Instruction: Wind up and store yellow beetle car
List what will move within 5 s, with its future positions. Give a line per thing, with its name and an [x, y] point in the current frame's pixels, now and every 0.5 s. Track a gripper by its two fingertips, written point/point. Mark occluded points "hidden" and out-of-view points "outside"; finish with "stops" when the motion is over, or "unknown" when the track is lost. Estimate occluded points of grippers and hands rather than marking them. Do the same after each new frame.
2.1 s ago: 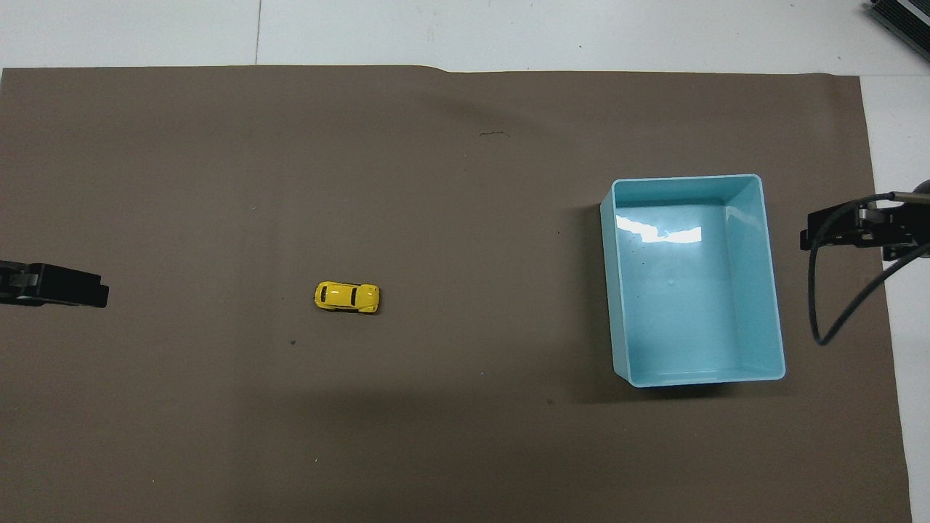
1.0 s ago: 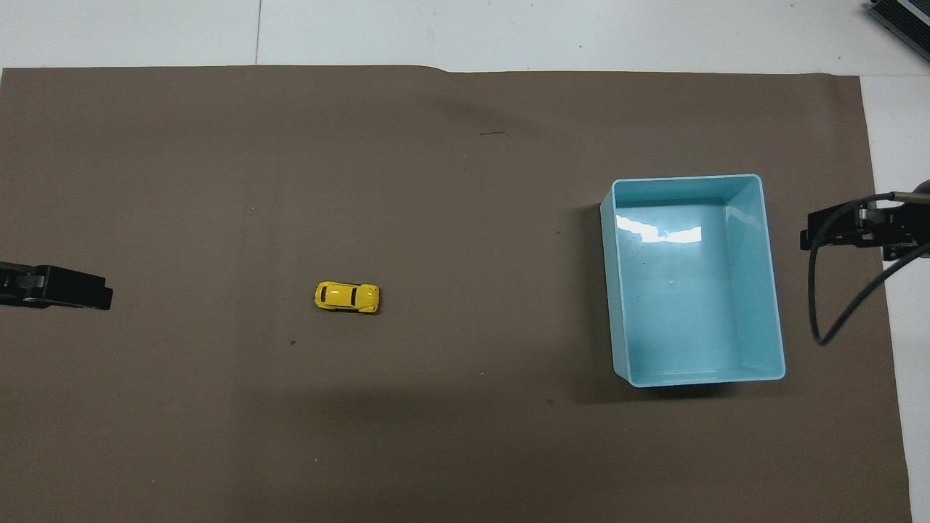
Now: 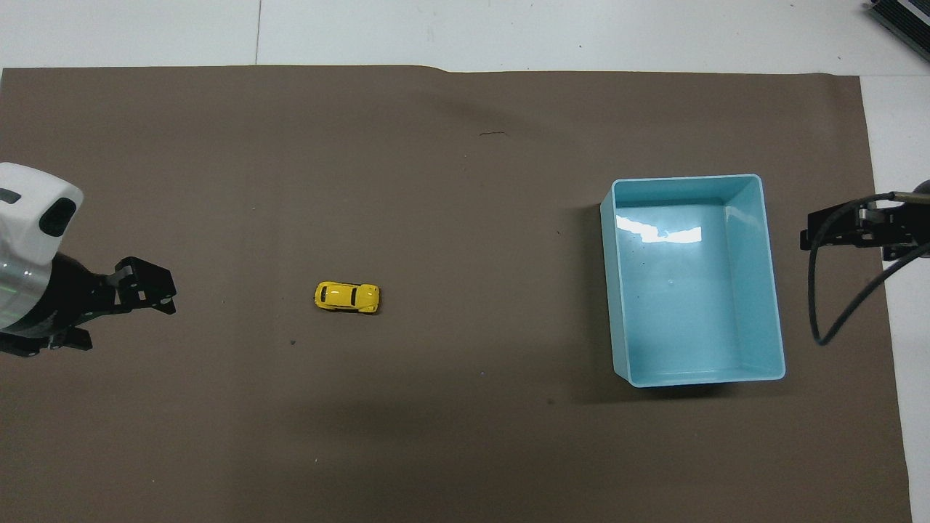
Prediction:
yellow beetle toy car: [347, 298] [347, 298] [347, 298] [347, 298] [347, 298] [347, 298] [347, 298] [338, 295] [290, 291] [279, 289] [338, 287]
robot's left gripper: [166, 305]/[88, 339] [196, 287]/[144, 346] [228, 252]/[217, 318] [304, 257]/[301, 315] [327, 265]/[327, 318] [336, 264]/[336, 315] [344, 276]/[344, 309] [335, 280]/[335, 303] [285, 276]/[286, 300] [273, 276]/[274, 299] [270, 266]/[273, 309]

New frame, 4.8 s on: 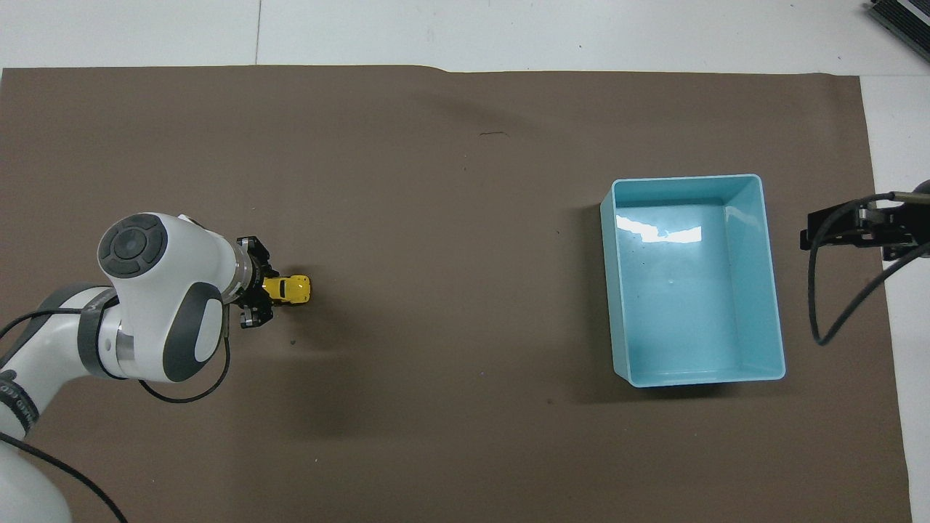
yellow beetle toy car: [279, 289] [399, 285] [518, 279] [566, 276] stops
robot's left gripper: [272, 274]/[274, 300] [267, 258]/[269, 309] [267, 258]/[269, 308] [265, 258]/[268, 308] [258, 250]/[261, 301] [236, 242]/[242, 293] [190, 200]/[199, 259] [133, 168]/[149, 237] [54, 143]/[80, 222] [75, 172]/[62, 253] [103, 228]/[33, 275]
robot's right gripper: [885, 250]/[807, 240] [885, 249]/[807, 240] [884, 249]/[806, 240] [884, 250]/[806, 241] [883, 253]/[805, 244] [837, 248]/[760, 236] [766, 250]/[697, 222] [725, 254]/[665, 213] [653, 267]/[613, 213] [604, 270]/[584, 210] [568, 272]/[562, 217]

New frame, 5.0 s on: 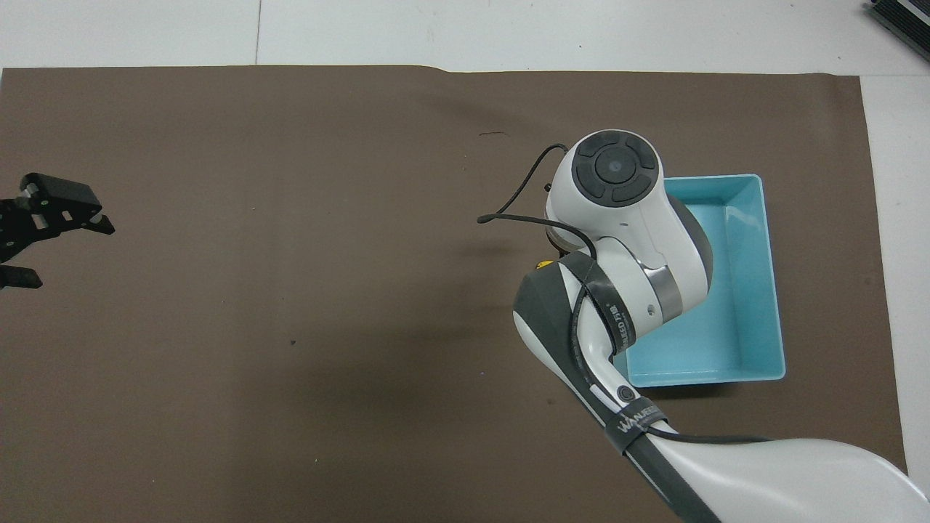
yellow beetle toy car: [567, 276] [567, 276] [564, 277] [570, 272] [612, 254] [678, 236] [723, 244] [738, 251] [719, 271] [695, 294] [675, 315]
robot's left gripper: [102, 226]/[34, 276] [100, 256]/[16, 266] [107, 259]/[21, 263] [103, 262]/[16, 265] stops
robot's right gripper: [568, 271]/[561, 215] [570, 299]/[566, 249] [570, 292]/[568, 267] [565, 277]/[561, 252] [617, 264]/[603, 238] [687, 245]/[664, 223] [733, 250]/[704, 236] [755, 251]/[724, 249] [735, 269]/[707, 270] [709, 290]/[684, 292] [687, 315]/[664, 318]

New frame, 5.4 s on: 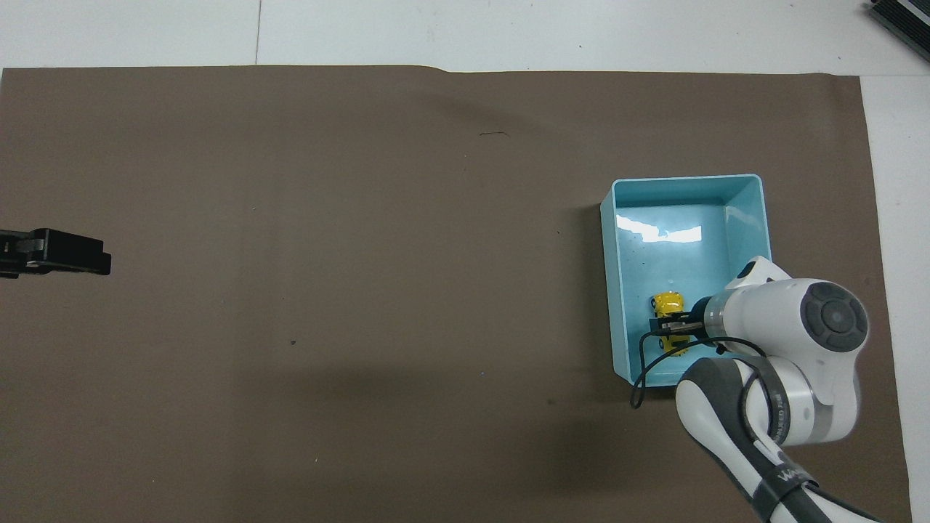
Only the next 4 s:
robot's right gripper: [692, 319]/[658, 324] [724, 293]/[671, 299] [785, 264]/[726, 265] [853, 253]/[783, 248] outside/[850, 262] outside/[847, 272] stops

